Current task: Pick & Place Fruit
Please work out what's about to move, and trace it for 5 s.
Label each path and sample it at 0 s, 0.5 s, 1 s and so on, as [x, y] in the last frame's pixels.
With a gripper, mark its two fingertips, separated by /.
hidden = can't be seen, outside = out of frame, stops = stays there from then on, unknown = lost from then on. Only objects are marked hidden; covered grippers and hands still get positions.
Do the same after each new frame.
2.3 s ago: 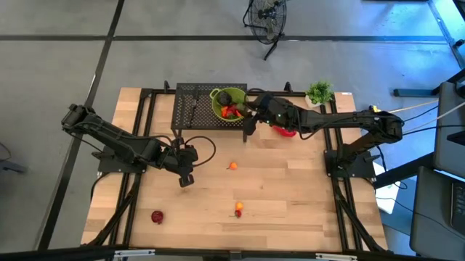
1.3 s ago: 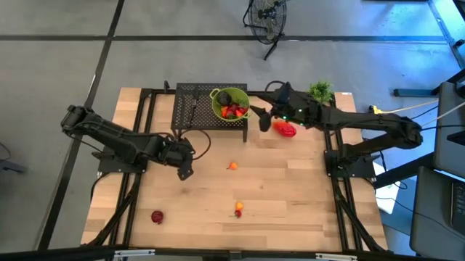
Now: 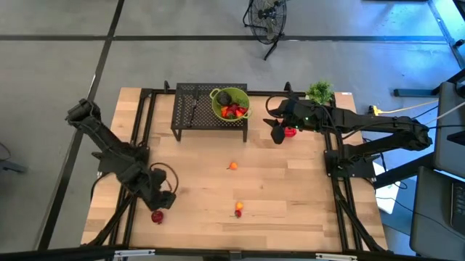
dark red onion: [157, 217] [157, 217] hidden hidden hidden hidden hidden hidden [180, 194] [194, 174] [211, 166]
robot's left gripper: [153, 198]/[166, 204] [146, 210]/[160, 213] [150, 217]/[164, 220] [151, 216]/[165, 219] [151, 215]/[165, 218] [149, 216]/[162, 219] [150, 215]/[160, 219] [158, 212]/[167, 216] [179, 193]/[186, 199] [195, 174]/[201, 181] [214, 163]/[218, 171]
robot's right gripper: [264, 120]/[268, 112] [264, 119]/[268, 112] [263, 120]/[268, 112] [263, 120]/[268, 112] [263, 122]/[267, 115] [263, 121]/[267, 115] [263, 122]/[267, 114] [263, 122]/[267, 115] [265, 128]/[268, 122] [264, 138]/[267, 133] [261, 148]/[262, 143]

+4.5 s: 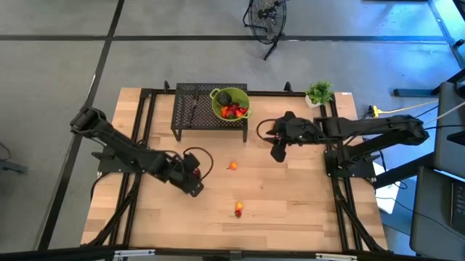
dark red onion: [194, 174] [211, 166] [224, 152] [226, 132] [225, 110] [223, 99] [224, 99] [225, 102] [221, 104] [219, 106] [219, 107]
robot's left gripper: [195, 174]/[201, 181] [214, 163]/[218, 171] [228, 150]/[231, 159] [231, 129]/[234, 139] [228, 106]/[233, 116] [223, 91]/[228, 99] [224, 96]/[229, 105] [226, 99]/[231, 107] [224, 96]/[231, 107] [220, 93]/[228, 106] [211, 108]/[218, 123]
robot's right gripper: [264, 138]/[267, 133] [261, 148]/[262, 143] [262, 153]/[263, 150] [262, 153]/[263, 151] [261, 150]/[262, 147] [260, 150]/[261, 147] [260, 150]/[261, 147] [260, 150]/[261, 147] [260, 149]/[261, 147] [258, 151]/[260, 148] [249, 161]/[249, 158]

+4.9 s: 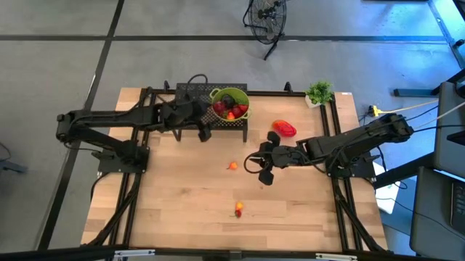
robot's left gripper: [213, 105]/[220, 119] [204, 130]/[209, 145] [198, 153]/[202, 168] [191, 164]/[197, 177] [191, 169]/[196, 182] stops
robot's right gripper: [251, 159]/[251, 156] [243, 166]/[243, 163] [241, 173]/[241, 168] [238, 174]/[238, 164] [233, 166]/[235, 153] [232, 166]/[233, 155] [232, 168]/[233, 156] [232, 172]/[232, 160] stops

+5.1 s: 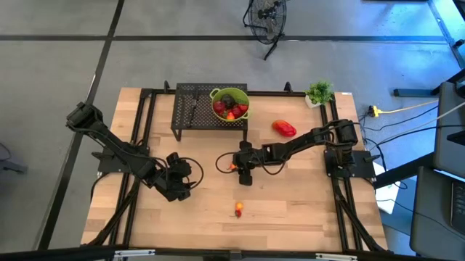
small orange pepper: [233, 166] [233, 166] [232, 167] [229, 169] [226, 167] [220, 153] [220, 133] [229, 113] [236, 103] [236, 106] [236, 108]
robot's right gripper: [232, 169]/[233, 163] [233, 170]/[233, 164] [233, 171]/[233, 166] [231, 173]/[231, 168] [225, 171]/[224, 165] [219, 161]/[218, 154] [216, 137]/[218, 130] [227, 113]/[230, 107] [233, 106]/[236, 101] stops

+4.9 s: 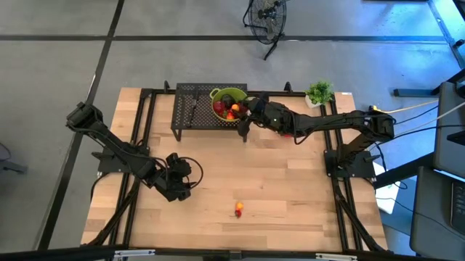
robot's right gripper: [232, 109]/[238, 101] [235, 108]/[242, 99] [238, 131]/[242, 122] [242, 165]/[242, 157] [242, 192]/[241, 183] [242, 211]/[237, 196] [242, 215]/[237, 202] [242, 214]/[237, 201] [240, 213]/[235, 200] [240, 212]/[237, 203] [240, 212]/[238, 205]

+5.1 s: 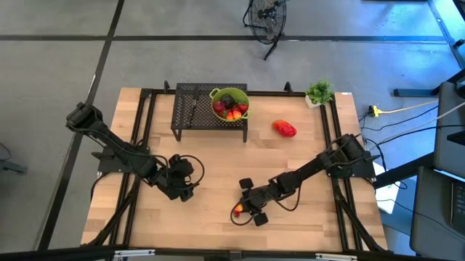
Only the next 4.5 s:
small yellow-orange pepper: [239, 207] [238, 196] [233, 172] [233, 147] [233, 121] [234, 100] [235, 97] stops
robot's right gripper: [240, 211]/[238, 205] [237, 201]/[235, 195] [231, 178]/[231, 171] [229, 146]/[230, 140] [228, 121]/[231, 115] [231, 101]/[234, 96] [235, 93]/[239, 89] [235, 97]/[239, 92] [236, 100]/[240, 95] [234, 102]/[240, 95]

